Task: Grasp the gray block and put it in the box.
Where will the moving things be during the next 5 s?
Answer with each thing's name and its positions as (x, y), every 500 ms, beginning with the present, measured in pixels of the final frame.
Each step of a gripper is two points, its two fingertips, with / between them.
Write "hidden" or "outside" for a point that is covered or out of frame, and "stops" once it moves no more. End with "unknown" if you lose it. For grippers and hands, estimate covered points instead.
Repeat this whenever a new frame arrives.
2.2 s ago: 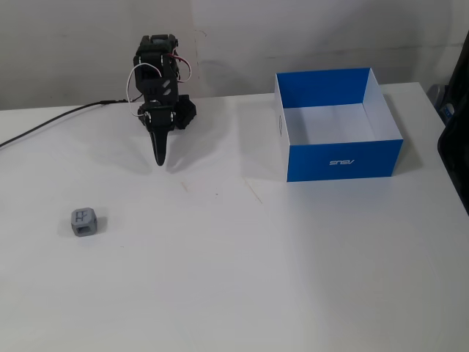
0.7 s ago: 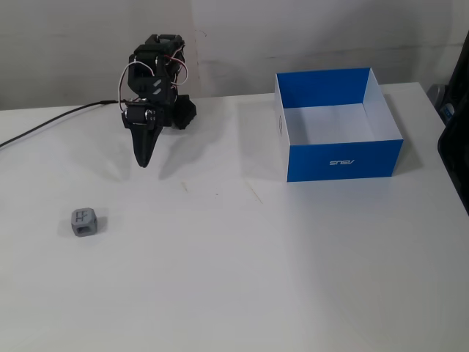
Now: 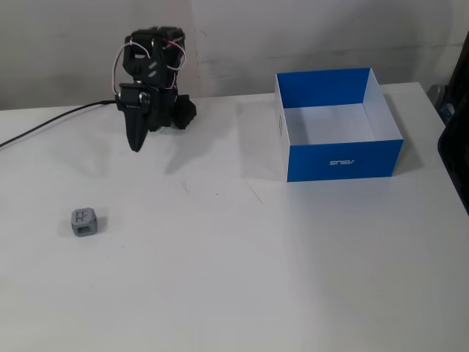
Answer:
black robot gripper: (136, 151)/(138, 149) (125, 157)/(128, 153) (114, 162)/(118, 156) (103, 168)/(108, 160) (83, 185)/(96, 167) (66, 197)/(86, 172) (62, 209)/(81, 181) (73, 223)/(88, 193) (83, 230)/(95, 201) (83, 230)/(93, 205) (83, 230)/(92, 208)

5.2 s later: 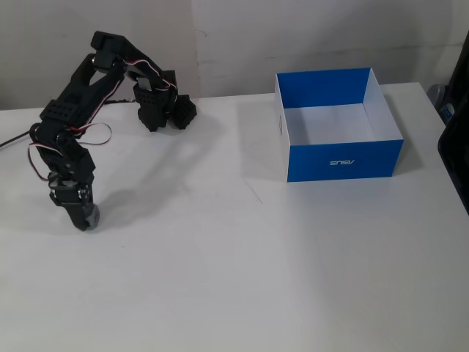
gray block: (87, 216) (92, 210) (92, 197) (110, 172) (135, 154) (169, 140) (205, 126) (240, 113) (273, 100) (298, 99) (317, 89)
black robot gripper: (83, 230)/(92, 210) (87, 224)/(95, 206) (88, 211)/(95, 193) (107, 186)/(113, 169) (136, 166)/(138, 151) (173, 149)/(169, 138) (212, 131)/(200, 126) (251, 114)/(231, 114) (287, 99)/(263, 103) (309, 98)/(287, 103) (330, 87)/(307, 94)

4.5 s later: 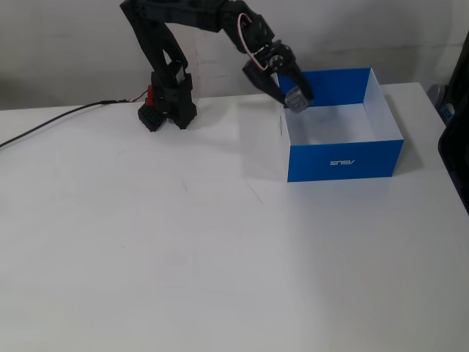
gray block: (298, 99) (317, 89) (331, 106) (345, 122) (359, 139) stops
black robot gripper: (309, 98)/(287, 103) (330, 87)/(307, 94) (302, 97)/(286, 102) (275, 108)/(265, 111) (247, 119)/(244, 120) (190, 138)/(188, 136) (174, 159)/(173, 157) (171, 173)/(171, 171) (173, 174)/(173, 171) (171, 166)/(171, 164) (173, 166)/(173, 164)

